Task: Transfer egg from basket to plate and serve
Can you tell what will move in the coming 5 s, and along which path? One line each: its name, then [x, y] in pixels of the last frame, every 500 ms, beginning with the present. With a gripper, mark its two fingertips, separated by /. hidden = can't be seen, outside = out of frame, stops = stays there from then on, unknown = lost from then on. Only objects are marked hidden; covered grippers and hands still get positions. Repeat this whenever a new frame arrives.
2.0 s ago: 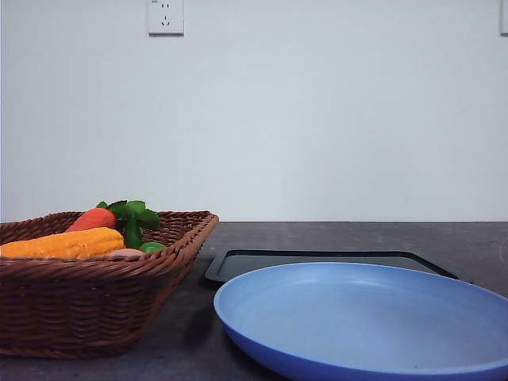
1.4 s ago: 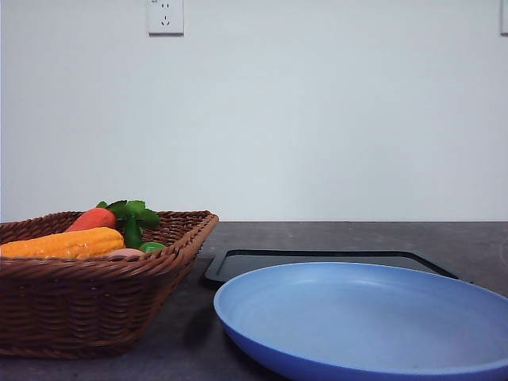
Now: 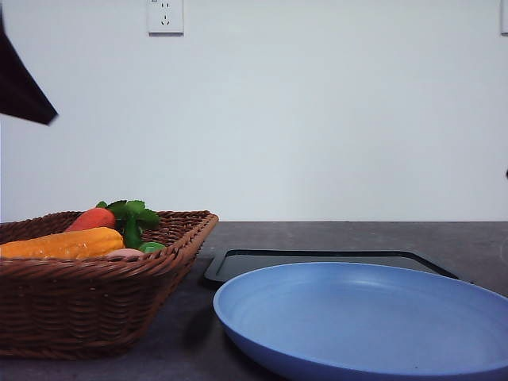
blue plate: [371, 323] [371, 323] [375, 293] [387, 202] [411, 144] [419, 136] [421, 148] [415, 179] [389, 211] [371, 240] [383, 257]
brown egg: [125, 270] [125, 270] [125, 270] [125, 270] [125, 270] [125, 270] [128, 251] [163, 217] [256, 206] [357, 203] [494, 234]
left gripper: [55, 117]/[49, 122] [118, 117]/[87, 157] [127, 122]/[89, 165] [138, 146]/[82, 198] [160, 224]/[96, 255] [155, 268]/[101, 277] [154, 253]/[107, 258] [195, 215]/[143, 218] [292, 206]/[238, 206] [361, 180]/[308, 181] [320, 83]/[274, 108]
right gripper: outside [494, 282]/[506, 314] [486, 288]/[505, 315] [494, 204]/[506, 226] outside outside outside outside outside [492, 241]/[504, 261] [496, 246]/[506, 266]

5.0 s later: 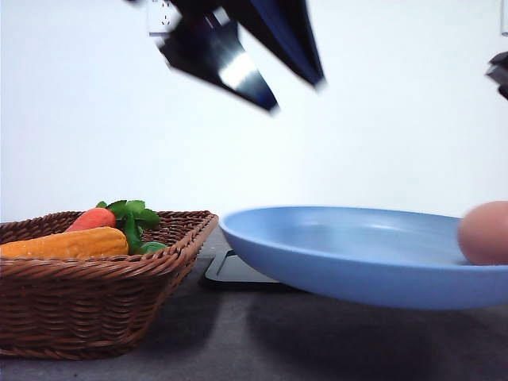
blue plate: [383, 257] [348, 243] [328, 257] stops
brown egg: [494, 234] [386, 237] [314, 251] stops
left gripper: [320, 83]/[274, 108] outside outside outside [121, 21]/[116, 25] [66, 88]/[61, 92] [14, 82]/[11, 88] outside outside outside outside
right gripper: [496, 246]/[506, 266] [428, 230]/[438, 240] [398, 254]/[408, 259] [396, 206]/[416, 217] [441, 111]/[449, 115] [478, 63]/[484, 67] [500, 77]/[503, 84] stops

